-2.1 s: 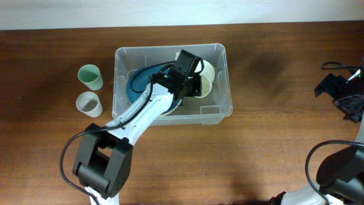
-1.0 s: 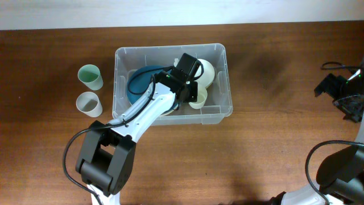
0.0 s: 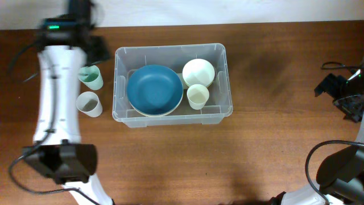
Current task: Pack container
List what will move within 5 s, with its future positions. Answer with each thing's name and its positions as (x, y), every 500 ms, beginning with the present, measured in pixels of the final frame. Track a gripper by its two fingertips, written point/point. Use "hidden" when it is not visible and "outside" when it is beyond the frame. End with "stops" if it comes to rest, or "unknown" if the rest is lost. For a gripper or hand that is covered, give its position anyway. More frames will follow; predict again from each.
light grey cup: (89, 104) (90, 104) (90, 105) (87, 100) (69, 69) (117, 75) (164, 80) (202, 86) (199, 93) stops
robot's left gripper: (71, 63)/(99, 50) (58, 105)/(80, 86) (75, 120)/(91, 106) (82, 111)/(82, 111) (61, 66)/(61, 66) (178, 48)/(179, 48) (191, 72)/(191, 72) (199, 81)/(199, 81) (194, 85)/(194, 85) (183, 80)/(203, 81) (81, 58)/(107, 44)

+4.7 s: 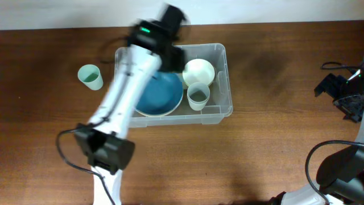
mint green cup: (90, 77) (90, 77) (90, 77) (91, 78) (92, 50) (132, 52) (198, 87) (198, 85) (198, 90) stops
robot's left gripper: (156, 62)/(184, 60) (68, 71)/(90, 54) (75, 86)/(90, 75) (85, 79)/(85, 79) (66, 49)/(66, 48) (174, 48)/(174, 48) (195, 76)/(195, 76) (194, 75)/(194, 75) (194, 75)/(194, 75) (181, 71)/(208, 77) (176, 81)/(203, 87)

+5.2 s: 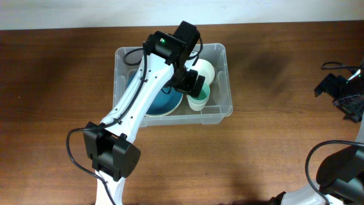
robot's left gripper: (177, 79)/(203, 87) (186, 70)/(208, 86) (152, 58)/(177, 78) (112, 102)/(144, 117) (98, 120)/(134, 130) (102, 124)/(134, 133) stops
robot's right gripper: (317, 96)/(343, 116) (317, 96)/(343, 116) (317, 96)/(343, 116) (317, 96)/(342, 116) (317, 96)/(342, 116) (317, 96)/(342, 116) (317, 96)/(342, 116) (317, 96)/(342, 116) (320, 90)/(347, 111) (279, 112)/(311, 121) (263, 121)/(295, 116)

